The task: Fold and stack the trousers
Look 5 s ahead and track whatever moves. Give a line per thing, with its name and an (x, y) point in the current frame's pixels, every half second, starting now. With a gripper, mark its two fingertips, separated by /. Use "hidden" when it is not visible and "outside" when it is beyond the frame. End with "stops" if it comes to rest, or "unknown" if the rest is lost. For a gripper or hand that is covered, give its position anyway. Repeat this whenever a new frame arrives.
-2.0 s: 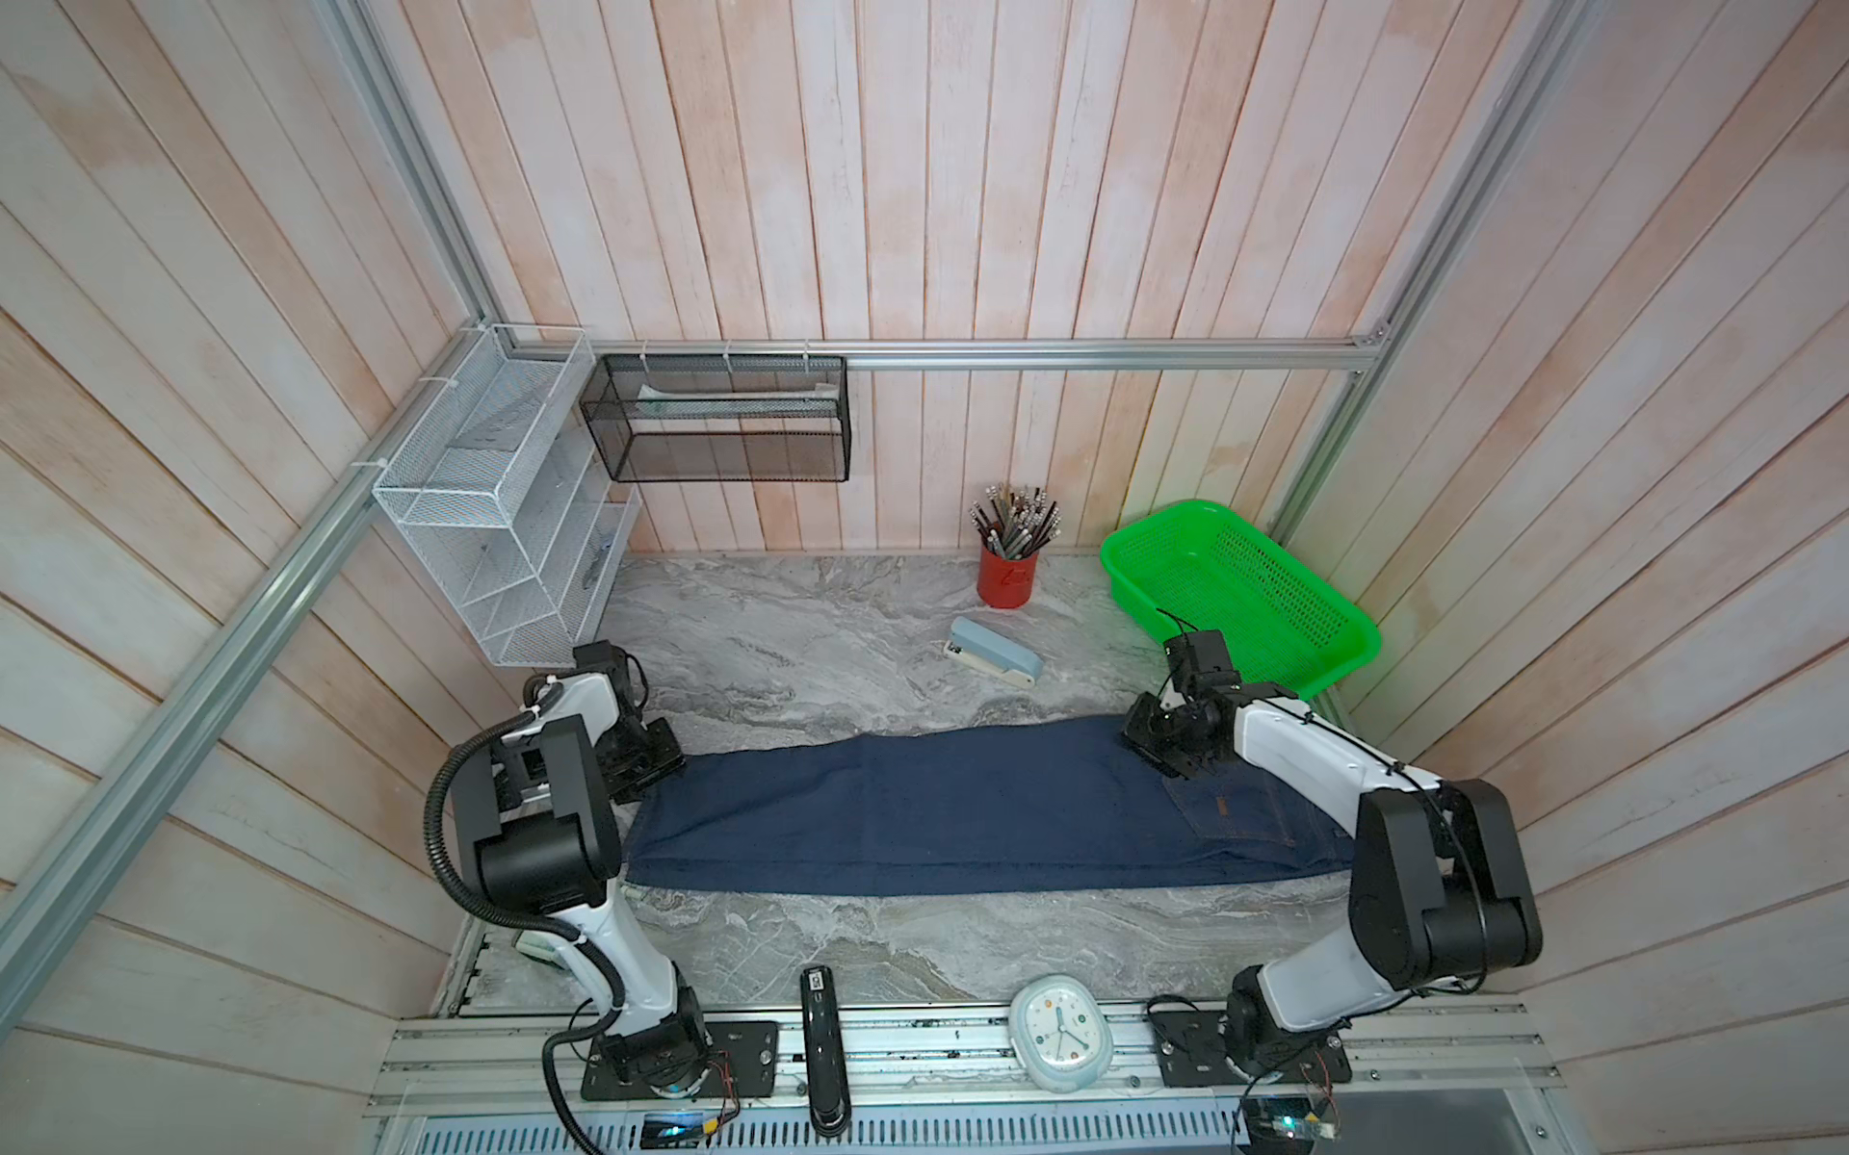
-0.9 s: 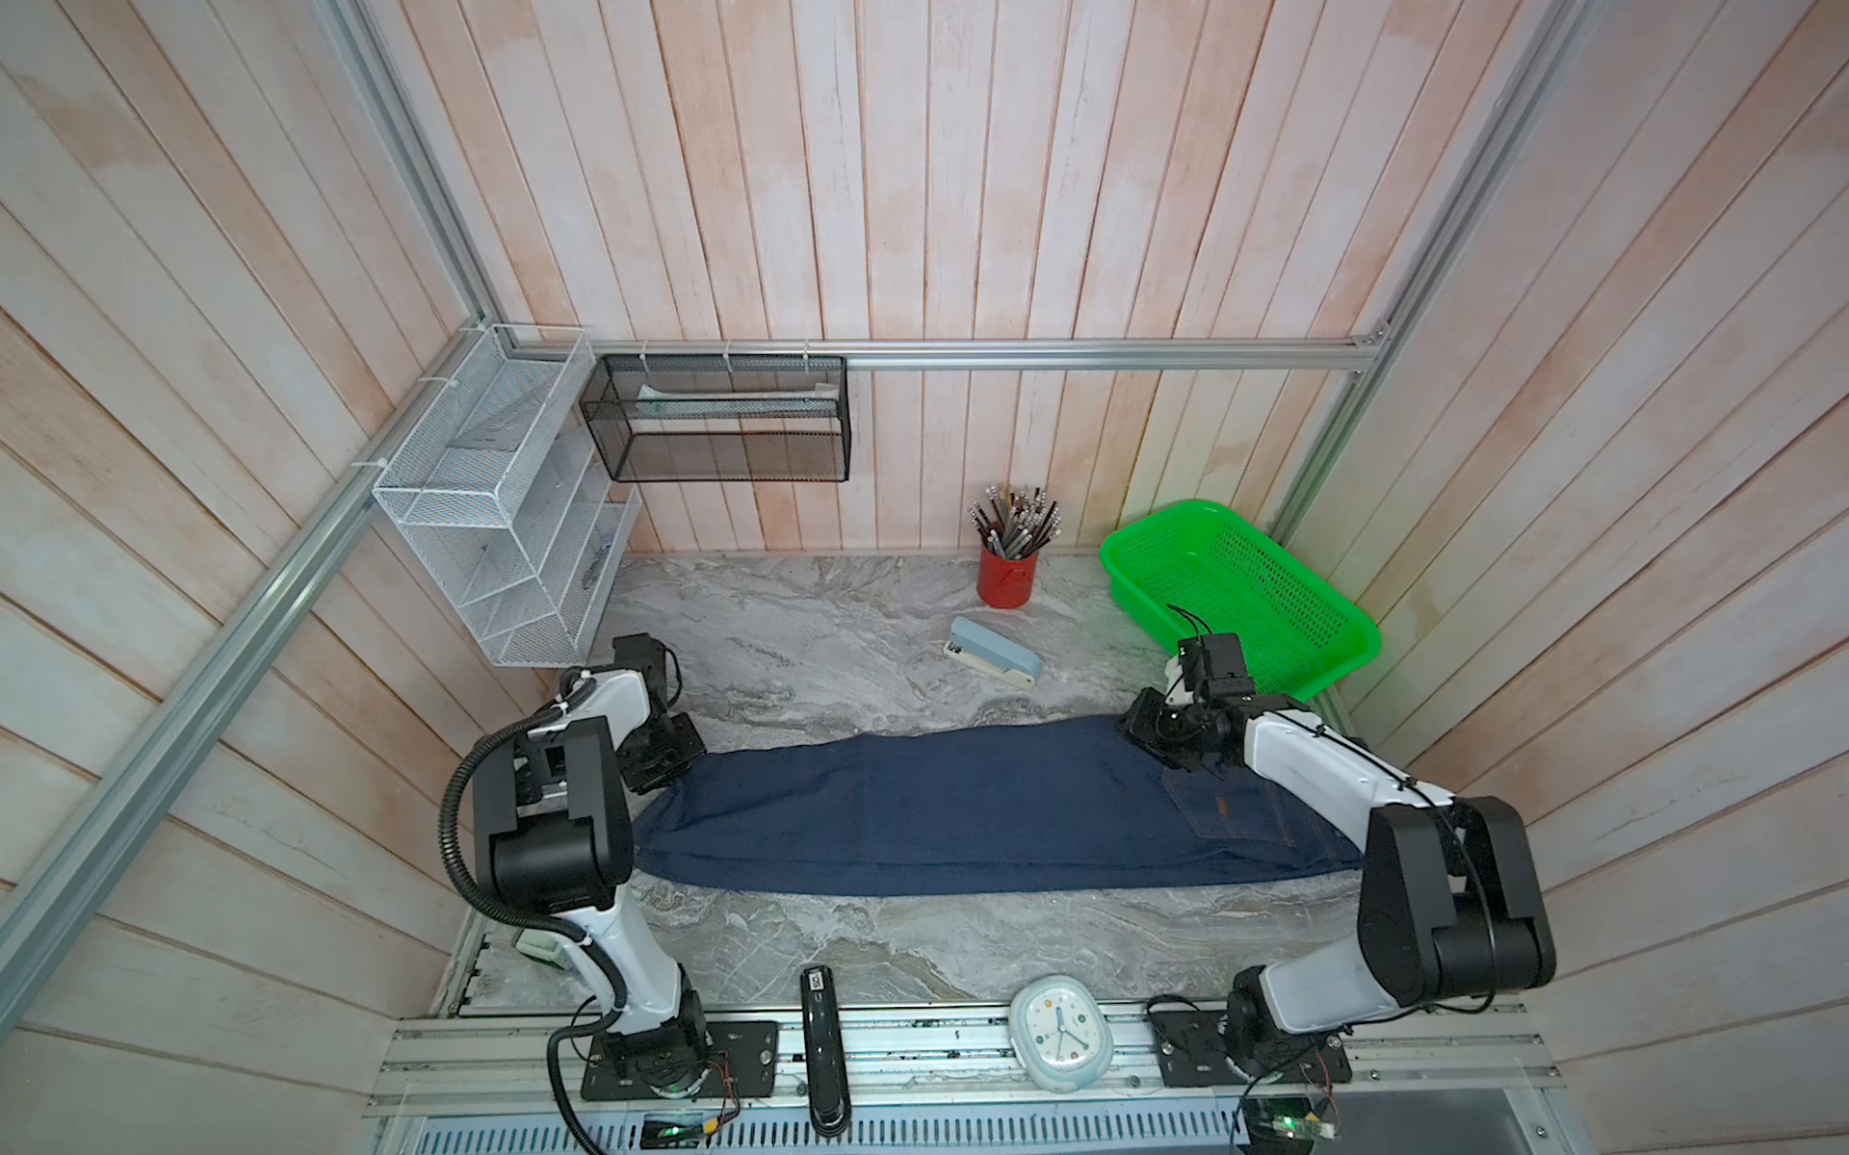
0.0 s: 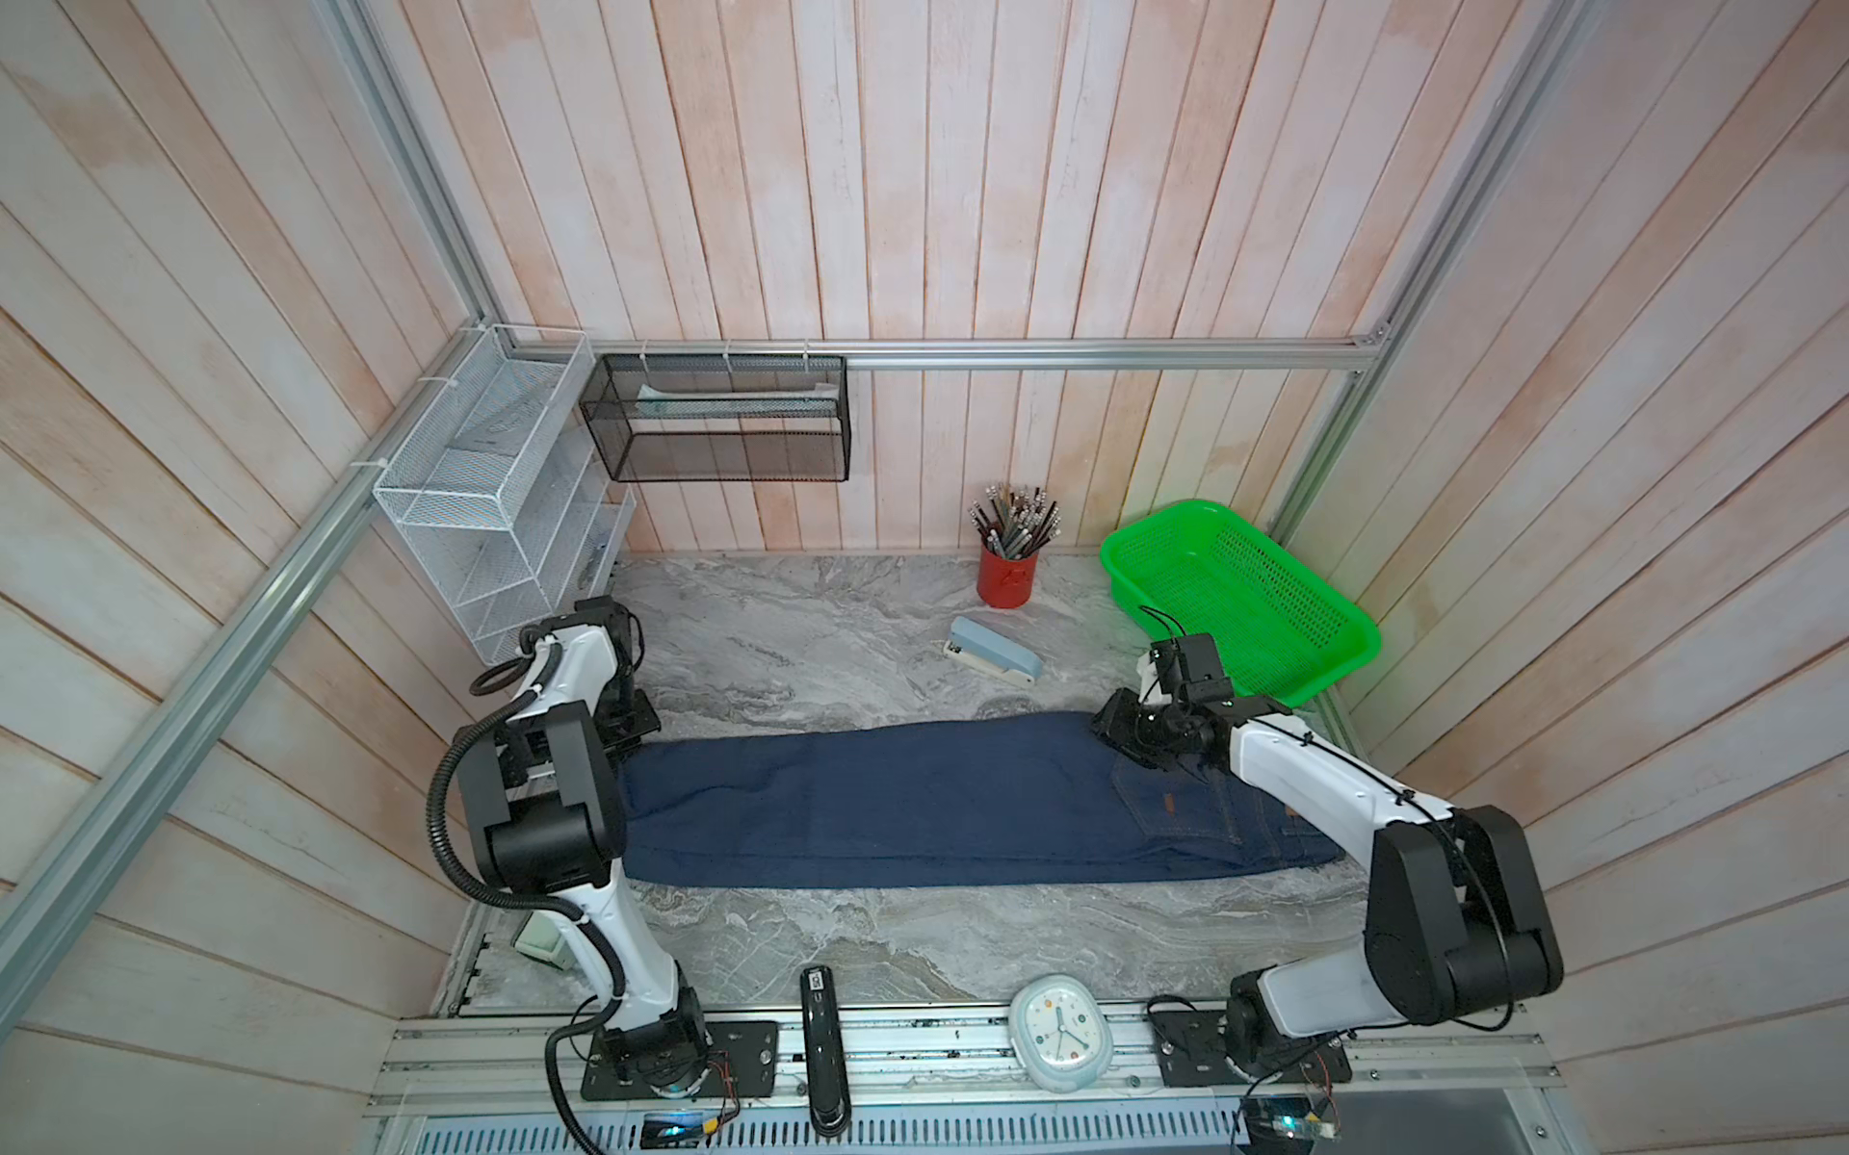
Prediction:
dark blue jeans: (985, 800) (985, 803) (990, 800) (988, 797) (995, 797) (1023, 797) (1047, 797) (1058, 798) stops
robot's left gripper: (613, 765)/(618, 763) (611, 765)/(616, 764) (707, 721)/(711, 719) (692, 696)/(697, 694) (701, 695)/(706, 694) (784, 667)/(789, 665) (858, 666)/(863, 664) (936, 690)/(941, 689) (976, 718)/(980, 717) (992, 746)/(1016, 740) (956, 696)/(1017, 677)
robot's right gripper: (1087, 726)/(1108, 738) (1072, 722)/(1092, 733) (1069, 723)/(1089, 734) (1066, 722)/(1086, 733) (1064, 719)/(1084, 730) (1063, 717)/(1083, 729) (1089, 708)/(1108, 721) (1104, 705)/(1124, 719) (1108, 709)/(1127, 722) (1110, 710)/(1130, 724) (1098, 690)/(1119, 702)

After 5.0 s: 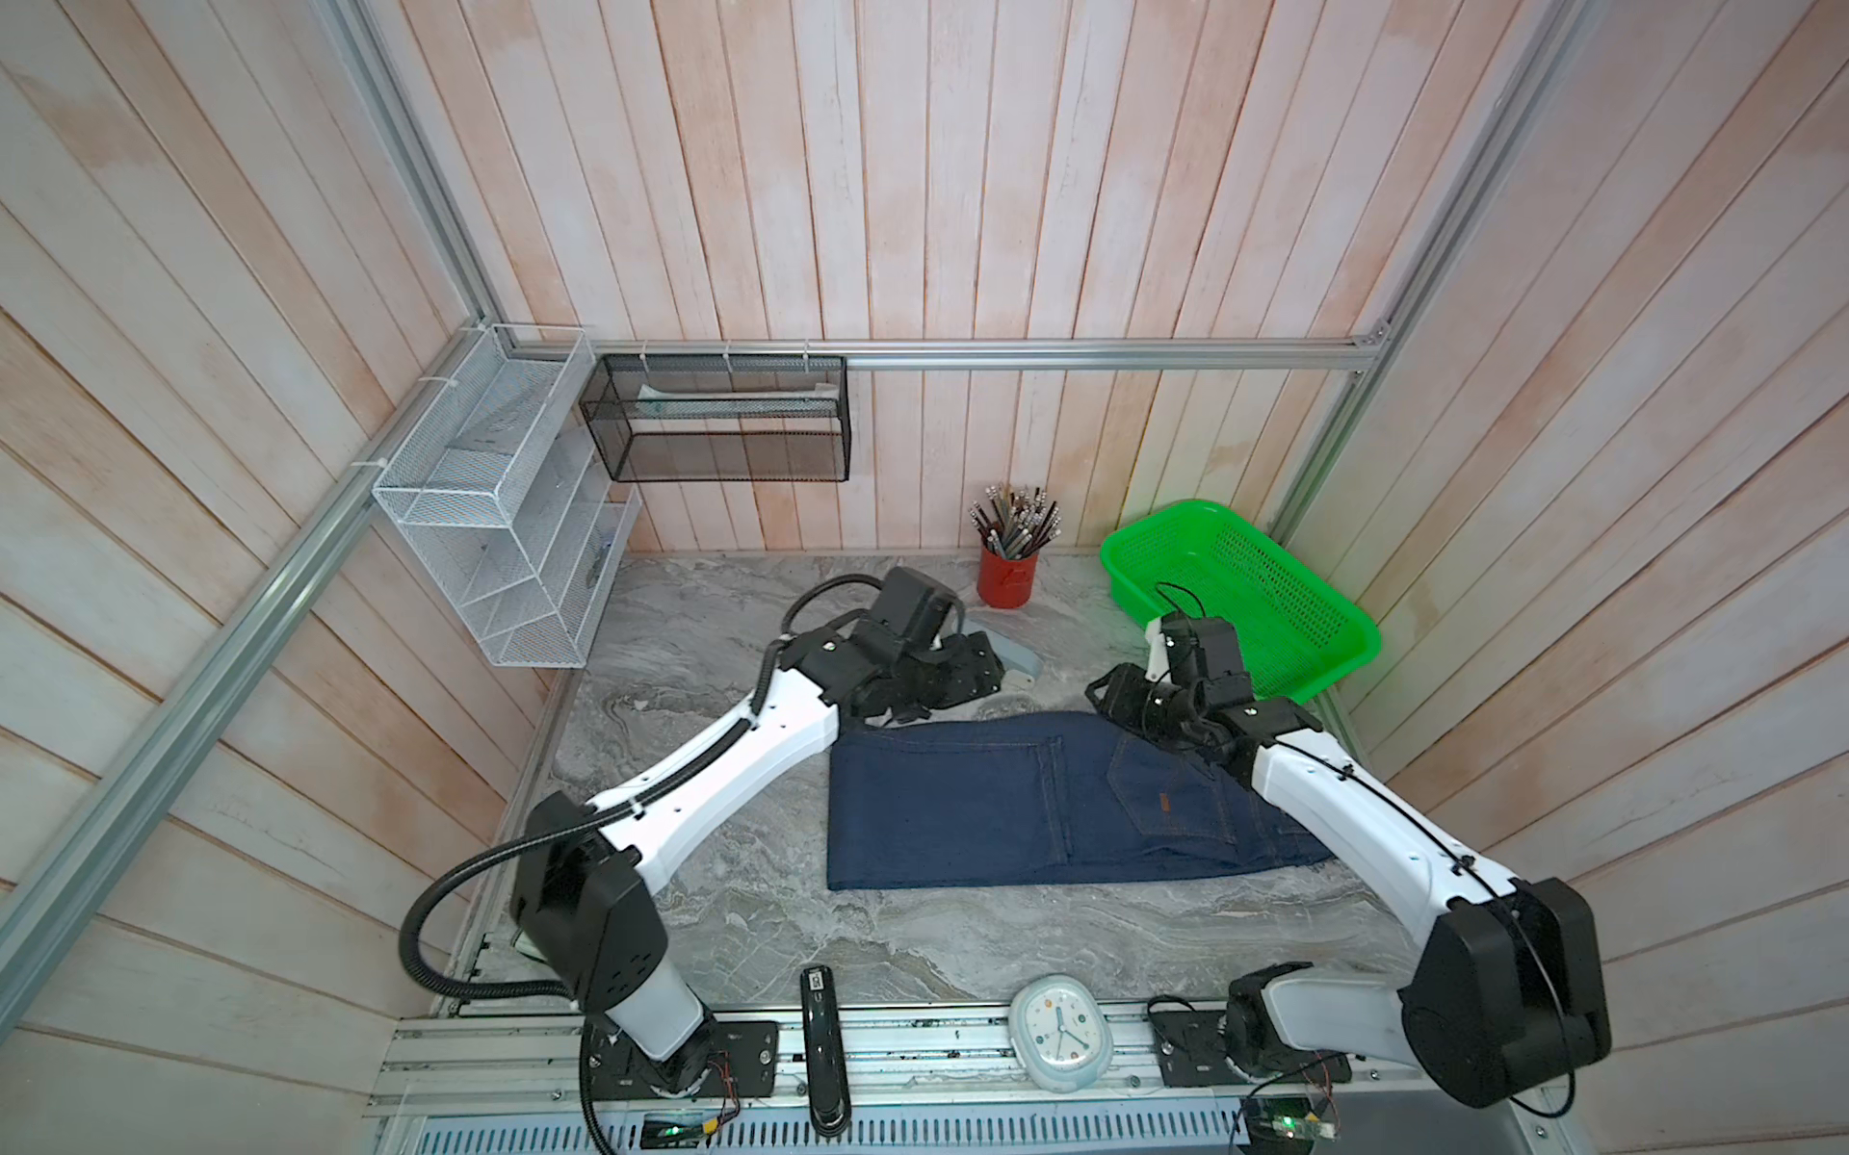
dark blue jeans: (1072, 800) (1072, 800) (1080, 798) (1083, 798) (1075, 797) (1043, 787) (962, 783) (1000, 780) (1020, 785) (1045, 785) (1053, 783)
robot's left gripper: (941, 692)/(1001, 672) (815, 797)/(869, 768) (825, 814)/(872, 790) (855, 805)/(882, 789) (856, 811)/(867, 803) (835, 786)/(836, 786) (745, 751)/(747, 751) (853, 685)/(854, 684) (1000, 698)/(1002, 698) (1105, 706)/(1107, 706) (1133, 753)/(1135, 754)
robot's right gripper: (1087, 691)/(1108, 702) (1017, 770)/(1037, 775) (1053, 790)/(1069, 795) (1058, 788)/(1074, 793) (1058, 788)/(1074, 793) (1037, 785)/(1061, 791) (1001, 743)/(1028, 749) (1080, 728)/(1106, 740) (1161, 759)/(1187, 777) (1189, 795)/(1210, 814) (1181, 796)/(1191, 806)

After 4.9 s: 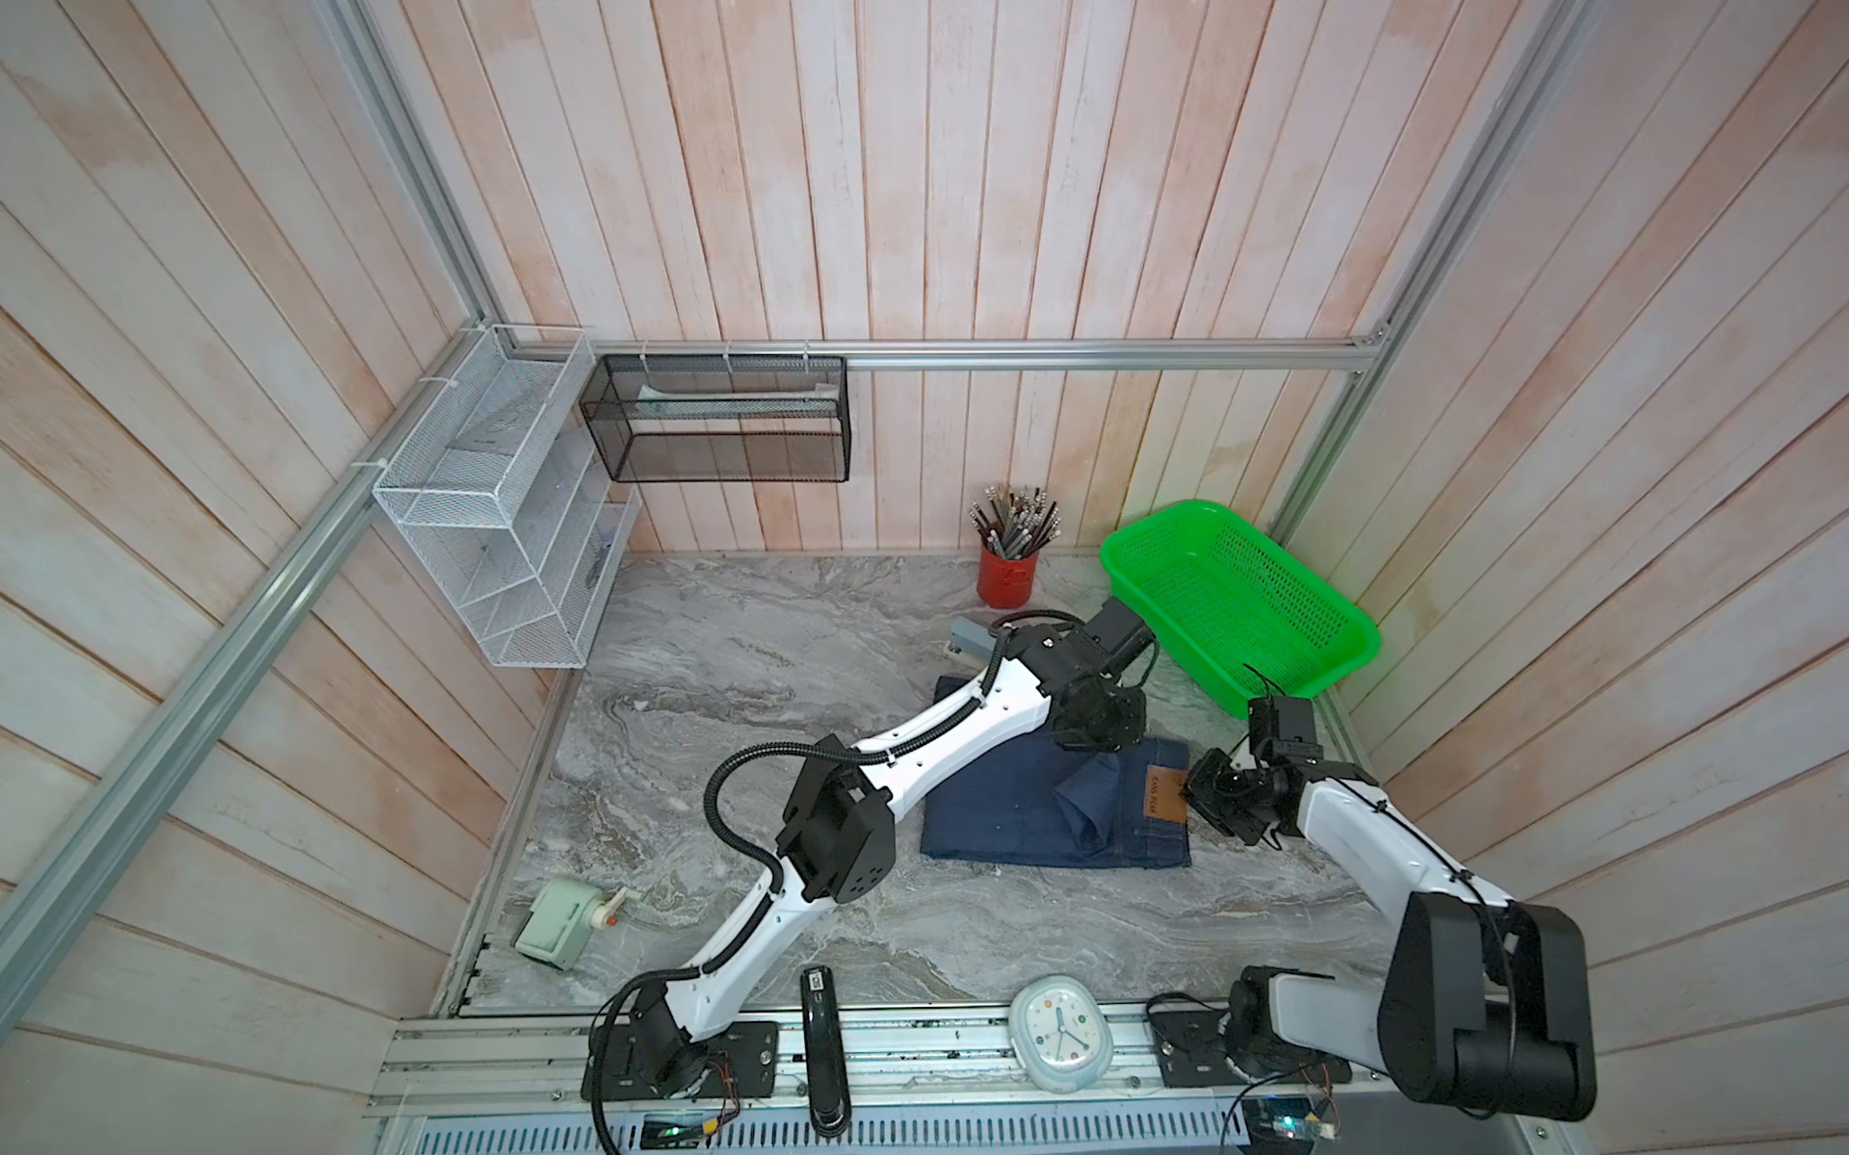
dark blue jeans: (1052, 783) (1060, 785) (1060, 785) (1060, 785) (1095, 774) (1109, 783) (1109, 783) (1109, 783) (1109, 783) (1109, 783) (1030, 776)
robot's left gripper: (1127, 745)/(1129, 745) (1158, 766)/(1160, 766) (1132, 762)/(1184, 760) (953, 733)/(1000, 720) (938, 733)/(985, 720) (1004, 771)/(1042, 764) (1026, 795)/(1053, 788) (1005, 785)/(1046, 775) (960, 781)/(1014, 772) (990, 775)/(1031, 768) (962, 776)/(965, 776)
robot's right gripper: (1183, 792)/(1195, 804) (1179, 806)/(1184, 811) (1214, 738)/(1240, 763) (1145, 776)/(1179, 803) (1185, 753)/(1185, 753) (1207, 783)/(1239, 803) (1194, 777)/(1194, 777) (1212, 787)/(1235, 806) (1216, 770)/(1252, 798) (1201, 791)/(1231, 814) (1167, 786)/(1192, 803)

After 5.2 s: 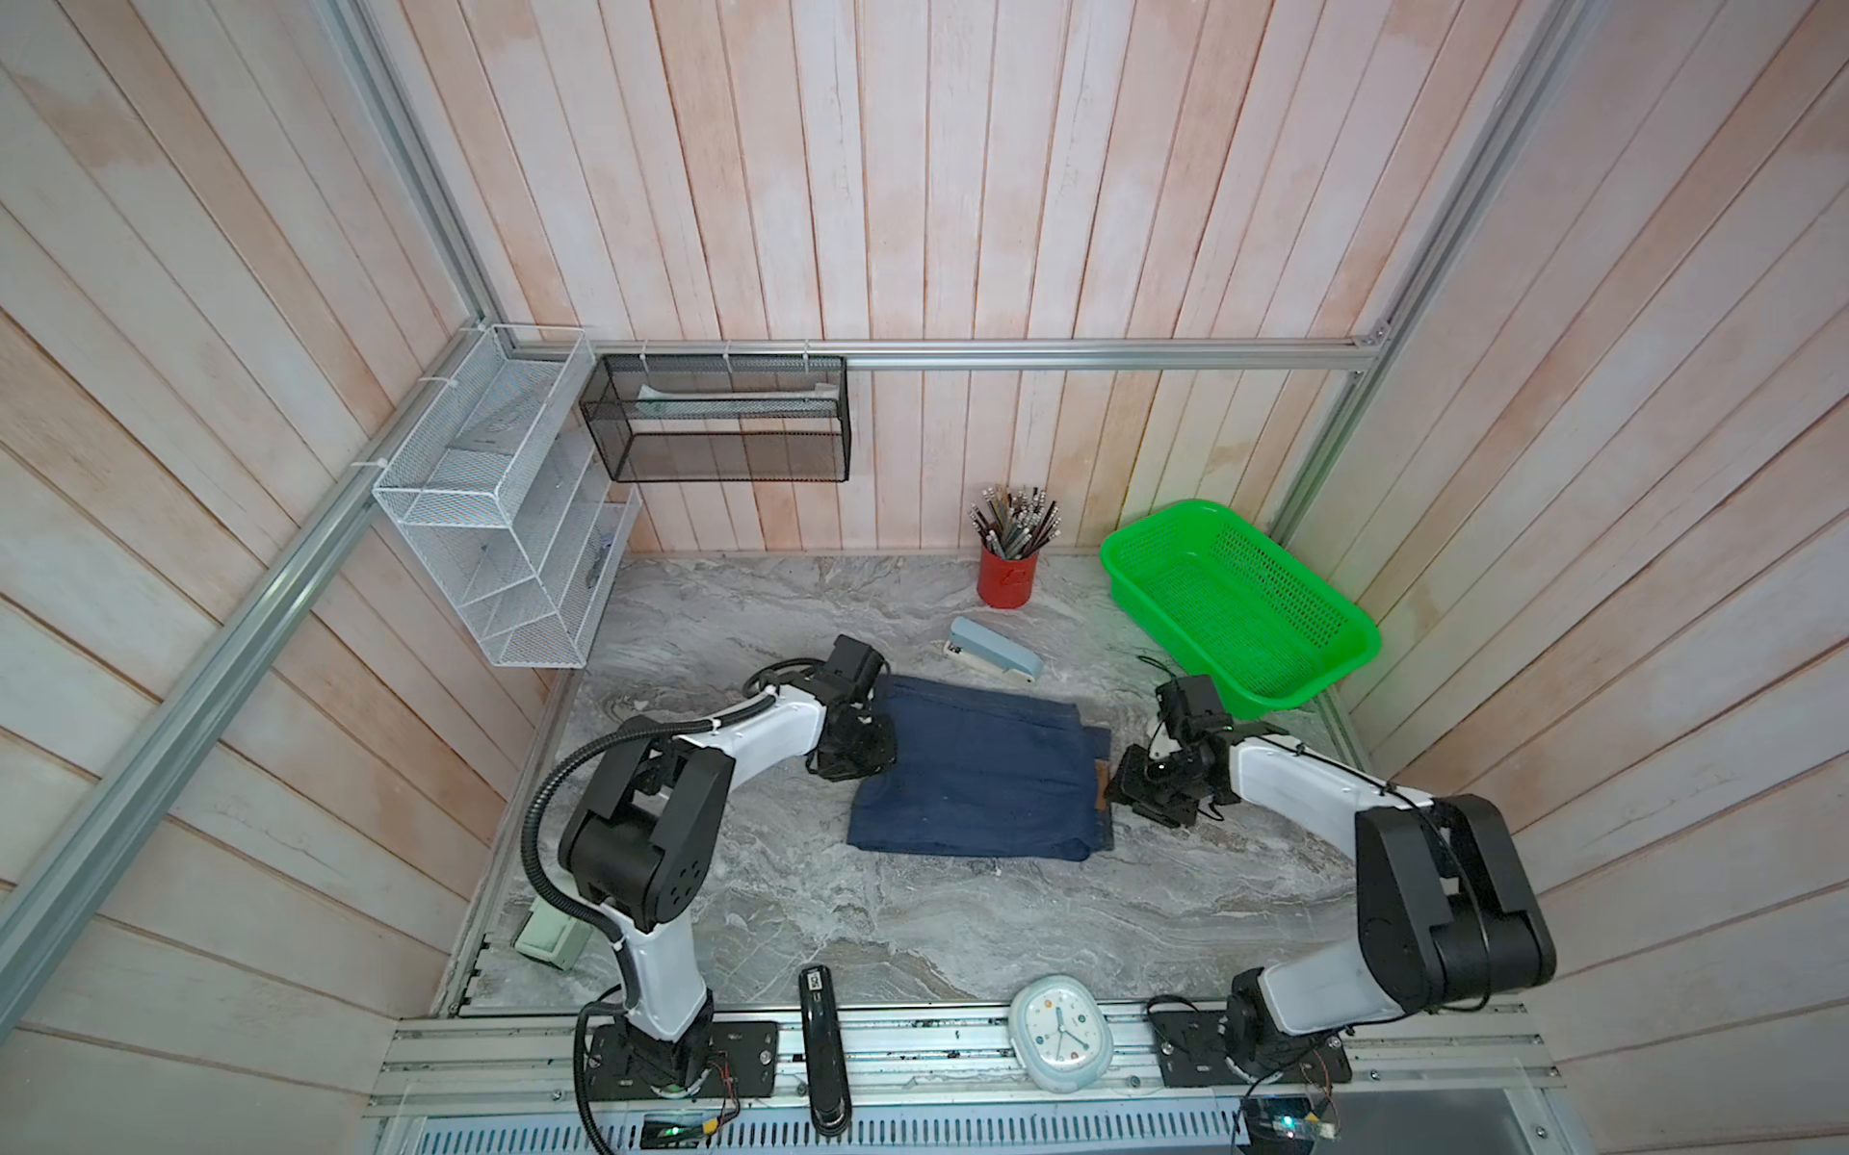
dark blue jeans: (976, 771) (861, 742) (861, 742) (842, 717) (800, 661) (760, 615) (737, 603) stops
robot's left gripper: (880, 767)/(884, 767) (744, 743)/(792, 736) (837, 743)/(887, 725) (825, 761)/(870, 737) (770, 679)/(815, 666) (725, 635)/(770, 625) (706, 621)/(753, 613) (733, 563)/(795, 560) (673, 669)/(742, 651) (644, 711)/(706, 681) (656, 687)/(720, 663)
robot's right gripper: (1106, 793)/(1131, 807) (996, 735)/(1022, 745) (1041, 708)/(1068, 720) (1060, 724)/(1087, 736) (1063, 720)/(1090, 733) (1069, 721)/(1096, 734) (1069, 722)/(1096, 735) (1089, 667)/(1120, 676) (1185, 665)/(1233, 672) (1242, 699)/(1289, 715) (1195, 705)/(1266, 721)

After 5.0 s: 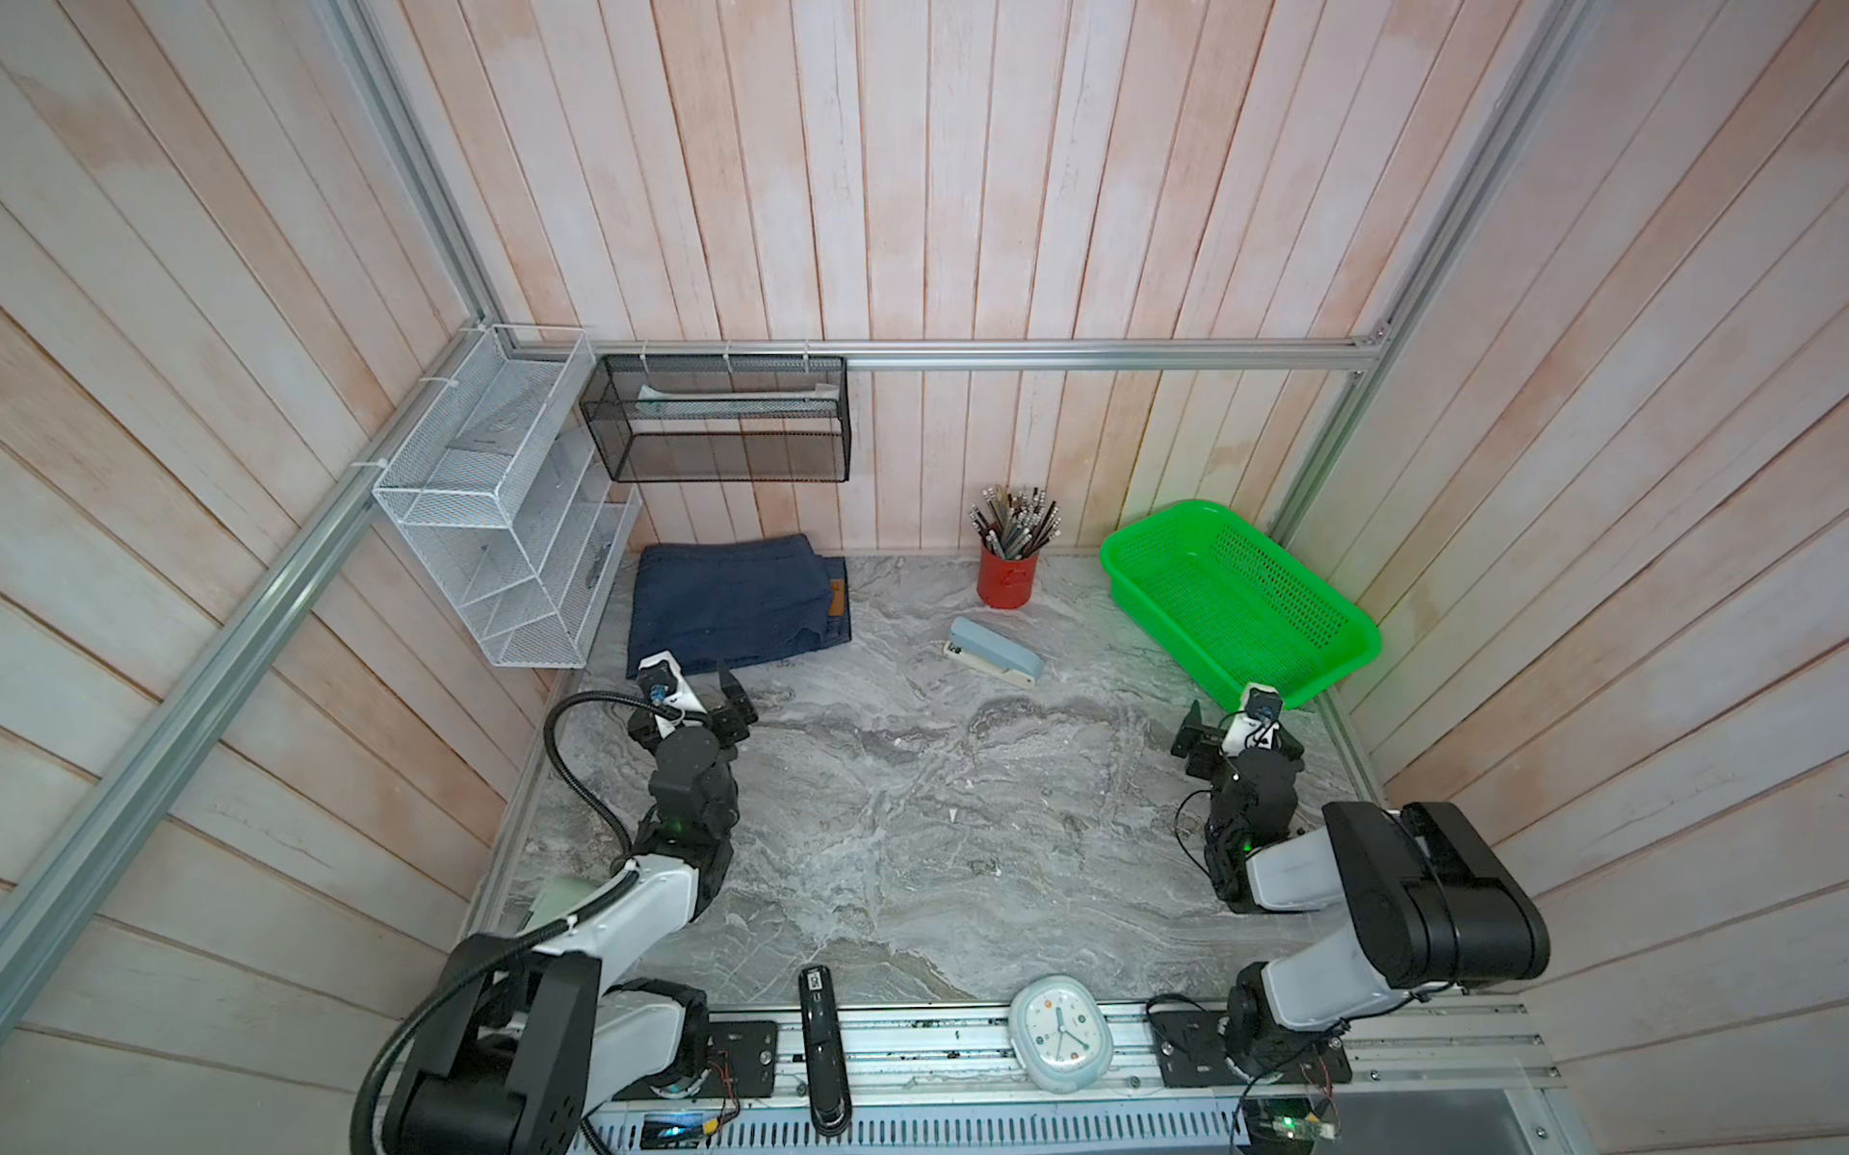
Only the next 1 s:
robot's left gripper: (654, 685)/(718, 661) (647, 730)/(711, 708) (655, 710)/(727, 693)

